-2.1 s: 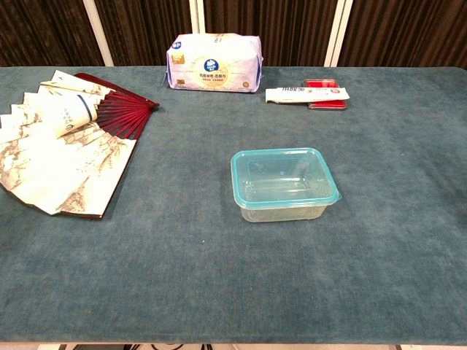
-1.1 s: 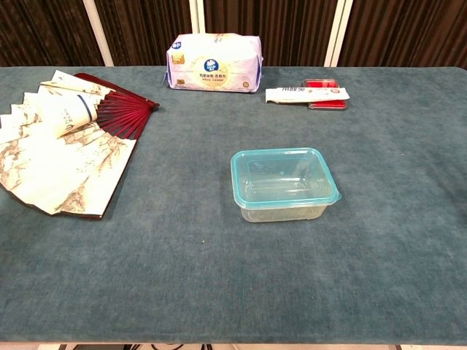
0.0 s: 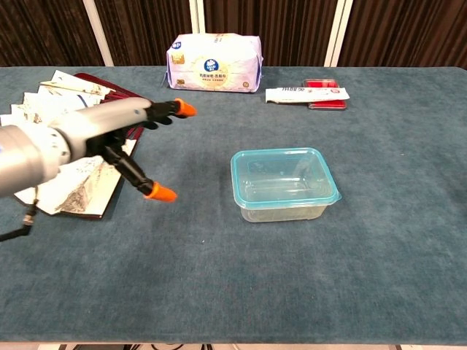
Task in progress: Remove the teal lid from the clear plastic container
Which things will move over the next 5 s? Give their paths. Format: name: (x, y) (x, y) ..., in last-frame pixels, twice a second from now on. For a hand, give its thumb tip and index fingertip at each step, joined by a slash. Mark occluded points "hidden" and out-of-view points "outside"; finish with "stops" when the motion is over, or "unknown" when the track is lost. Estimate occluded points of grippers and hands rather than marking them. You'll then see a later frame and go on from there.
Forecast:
clear plastic container: (282, 186) (282, 186) (290, 185) (291, 184) (290, 180) (285, 169) (278, 167) (278, 167) (278, 167) (282, 165) (289, 157)
teal plastic lid: (283, 177) (283, 177) (291, 176) (293, 175) (292, 172) (286, 161) (279, 158) (279, 158) (280, 158) (284, 156) (291, 150)
left robot hand: (174, 197)/(195, 112) (231, 209)/(242, 128) (254, 214)/(262, 133) (268, 214)/(272, 132) (279, 209)/(281, 130) (257, 187)/(261, 112) (238, 175)/(253, 104) (247, 176)/(272, 111) (259, 184)/(288, 124) (269, 191)/(300, 130) (274, 183)/(310, 121)

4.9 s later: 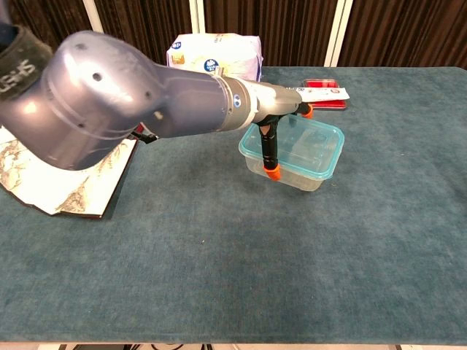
clear plastic container: (290, 153) (287, 174) (291, 185) (295, 190) (285, 198) (286, 197) (290, 199) (290, 201) (293, 203) stops
teal plastic lid: (292, 146) (290, 168) (294, 178) (298, 184) (287, 190) (288, 190) (293, 191) (292, 193) (296, 195) stops
left robot hand: (276, 179)/(309, 117) (269, 201)/(311, 138) (272, 212)/(318, 147) (274, 218)/(321, 153) (266, 225)/(310, 162) (270, 225)/(308, 160) (276, 227)/(312, 161) (276, 230)/(311, 163) (281, 231)/(314, 164) stops
right robot hand: outside outside (458, 225)/(438, 122) (380, 214)/(373, 117) (372, 225)/(367, 129) (361, 238)/(358, 143) (346, 244)/(347, 152) (339, 235)/(345, 145) (333, 237)/(341, 149) (331, 237)/(341, 149) (329, 234)/(340, 146)

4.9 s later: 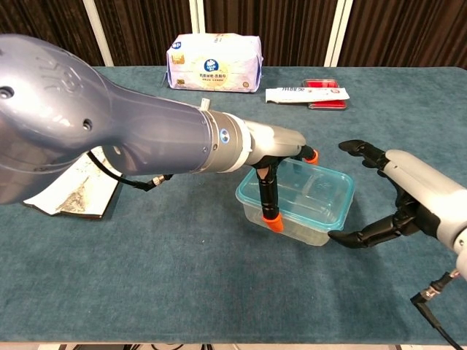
clear plastic container: (293, 203) (293, 205) (287, 203) (286, 197) (289, 195) (288, 197) (287, 200) (290, 199) (288, 197) stops
teal plastic lid: (296, 195) (295, 196) (290, 190) (289, 181) (293, 180) (293, 183) (296, 180) (298, 177) (297, 174) (299, 168) (299, 164)
left robot hand: (279, 230)/(314, 163) (279, 232)/(315, 166) (271, 230)/(309, 165) (271, 221)/(306, 159) (277, 217)/(305, 155) (275, 221)/(303, 158) (277, 224)/(308, 162) (278, 223)/(311, 159) (275, 220)/(312, 153) (272, 218)/(313, 151) (266, 198)/(313, 127)
right robot hand: (329, 233)/(340, 146) (328, 235)/(340, 147) (325, 220)/(343, 129) (329, 209)/(346, 115) (335, 210)/(348, 116) (335, 211)/(349, 117) (332, 202)/(352, 111) (335, 197)/(354, 109) (330, 199)/(336, 145) (339, 193)/(333, 169) (338, 182)/(331, 166)

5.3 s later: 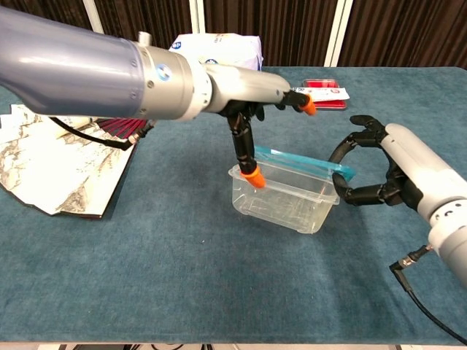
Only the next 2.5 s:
clear plastic container: (284, 195) (273, 217) stops
teal plastic lid: (299, 162) (310, 158) (341, 133) (383, 128) (377, 136) (362, 141)
left robot hand: (262, 186)/(313, 113) (235, 154)/(284, 77) (206, 133)/(252, 52) (154, 114)/(201, 28) (106, 114)/(155, 24) (36, 122)/(59, 31)
right robot hand: (336, 176)/(331, 163) (341, 144)/(336, 140) (363, 111)/(357, 107) (401, 105)/(395, 86) (427, 97)/(435, 47) outside

